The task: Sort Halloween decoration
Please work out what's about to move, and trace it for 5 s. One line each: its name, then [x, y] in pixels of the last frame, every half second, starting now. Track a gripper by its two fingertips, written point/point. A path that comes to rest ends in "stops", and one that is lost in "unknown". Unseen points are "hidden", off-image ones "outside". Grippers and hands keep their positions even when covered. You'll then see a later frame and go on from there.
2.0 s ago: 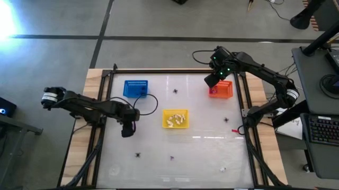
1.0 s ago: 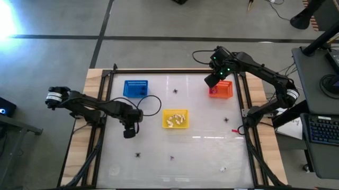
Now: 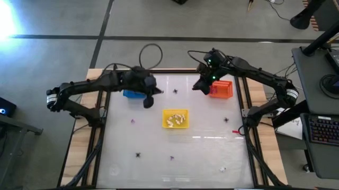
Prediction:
purple toy spider: [163, 92] [170, 82] [174, 80] [174, 79] [173, 79] hidden hidden hidden hidden hidden hidden
robot's left gripper: [161, 93]/[161, 93] [168, 83]/[168, 83] [173, 79]/[173, 79] [173, 78]/[173, 78] [173, 78]/[173, 78] [172, 78]/[172, 78] [172, 78]/[172, 78] [172, 78]/[172, 78] [172, 77]/[172, 77] [172, 77]/[172, 79] [171, 75]/[171, 78]
robot's right gripper: [193, 89]/[194, 87] [182, 79]/[182, 76] [178, 82]/[178, 79] [175, 81]/[175, 78] [172, 81]/[173, 79] [172, 80]/[172, 78] [173, 80]/[173, 78] [173, 79]/[173, 78] [172, 78]/[172, 78] [172, 77]/[172, 77] [173, 75]/[173, 74]

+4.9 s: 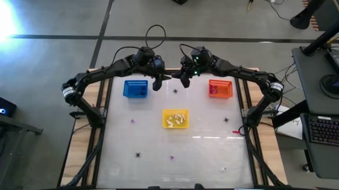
purple toy spider: hidden [181, 75] hidden hidden hidden hidden [214, 91] stops
robot's left gripper: [171, 75]/[171, 78] [166, 73]/[166, 76] [163, 75]/[163, 78] [157, 82]/[157, 85] [152, 86]/[152, 89] [153, 86]/[153, 89] [162, 83]/[162, 86] [168, 78]/[169, 82] [169, 81]/[172, 84] [170, 80]/[172, 84] [159, 74]/[160, 79]
robot's right gripper: [173, 75]/[173, 75] [181, 76]/[181, 76] [205, 80]/[205, 79] [216, 89]/[216, 89] [221, 87]/[222, 87] [220, 86]/[221, 84] [217, 81]/[219, 80] [215, 83]/[217, 82] [215, 83]/[217, 82] [214, 84]/[215, 83] [193, 82]/[194, 81]

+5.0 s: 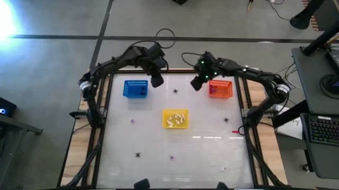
robot's left gripper: [159, 74]/[160, 79] [145, 76]/[147, 81] [136, 80]/[139, 84] [132, 78]/[135, 83] [131, 78]/[133, 83] stops
robot's right gripper: [193, 82]/[194, 81] [183, 86]/[184, 84] [176, 82]/[177, 81] [172, 88]/[174, 86] [175, 91]/[177, 88] [175, 91]/[178, 89] [175, 94]/[177, 92] [177, 93]/[177, 93] [171, 89]/[171, 89] [154, 86]/[154, 86] [145, 82]/[145, 82]

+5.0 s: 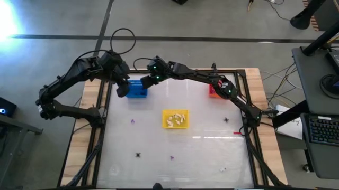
robot's right gripper: [145, 82]/[145, 82] [151, 87]/[151, 87] [179, 98]/[181, 95] [183, 103]/[186, 100] [206, 114]/[209, 110] [218, 136]/[222, 132] [222, 163]/[223, 158] [227, 170]/[227, 165] [226, 173]/[225, 167] [224, 172]/[223, 167] [225, 171]/[225, 170]

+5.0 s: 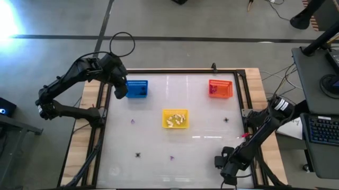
robot's right gripper: [225, 171]/[225, 170] [212, 161]/[212, 161] [193, 141]/[193, 141] [177, 123]/[177, 123] [174, 119]/[175, 119] [174, 120]/[174, 120] [175, 119]/[175, 119] [174, 117]/[174, 117] stops

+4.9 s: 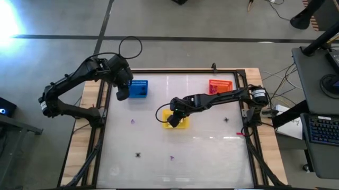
robot's left gripper: [129, 84]/[130, 89] [129, 84]/[130, 89] [129, 83]/[131, 89] [131, 82]/[132, 87] [131, 85]/[133, 90] [130, 93]/[131, 98] [131, 99]/[131, 104] stops
robot's right gripper: [174, 115]/[174, 115] [173, 116]/[175, 114] [172, 116]/[175, 114] [172, 116]/[175, 114] [171, 116]/[173, 113] [175, 126]/[176, 123] [175, 142]/[176, 139] [172, 156]/[172, 152] [172, 159]/[172, 155] stops

